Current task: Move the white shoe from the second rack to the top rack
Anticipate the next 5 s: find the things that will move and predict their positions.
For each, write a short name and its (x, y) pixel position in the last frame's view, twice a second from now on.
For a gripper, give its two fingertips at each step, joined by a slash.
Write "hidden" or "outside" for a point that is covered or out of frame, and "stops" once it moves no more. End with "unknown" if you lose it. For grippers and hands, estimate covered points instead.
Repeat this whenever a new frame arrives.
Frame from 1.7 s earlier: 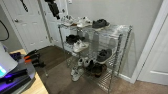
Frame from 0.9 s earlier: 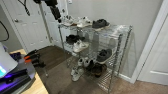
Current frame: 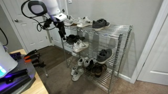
gripper: (65, 40)/(65, 35) (64, 40)/(66, 34) (64, 40)/(65, 35) (65, 40)/(66, 35) (69, 44)/(71, 40) (74, 45)/(76, 40) (78, 47)/(80, 42) (79, 47)/(81, 43) (79, 46)/(81, 42) (77, 48)/(79, 44) (72, 48)/(75, 44)

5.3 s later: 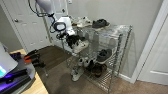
white sneaker with black swoosh: (80, 46) (80, 47) (80, 47) (80, 47) (80, 47) (78, 48) (76, 45) (73, 41) (70, 36) (67, 29) (67, 20)
gripper: (72, 49)/(74, 45) (73, 49)/(76, 45) (75, 50)/(77, 47) (77, 49)/(77, 49) (76, 50)/(77, 50) (74, 51)/(75, 51) (73, 46)/(73, 46) (71, 40)/(72, 40) (65, 34)/(66, 35) (62, 24)/(62, 25) (61, 14)/(62, 14)

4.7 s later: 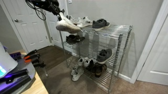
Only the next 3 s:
white sneaker with black swoosh: (67, 25) (67, 18) (74, 19) (81, 20) (87, 22) (88, 23) (88, 23)
gripper: (61, 21)/(62, 21) (61, 12)/(62, 12) (68, 16)/(68, 16) (77, 19)/(78, 19) (82, 24)/(83, 23) (87, 25)/(88, 24) (85, 22)/(88, 20)

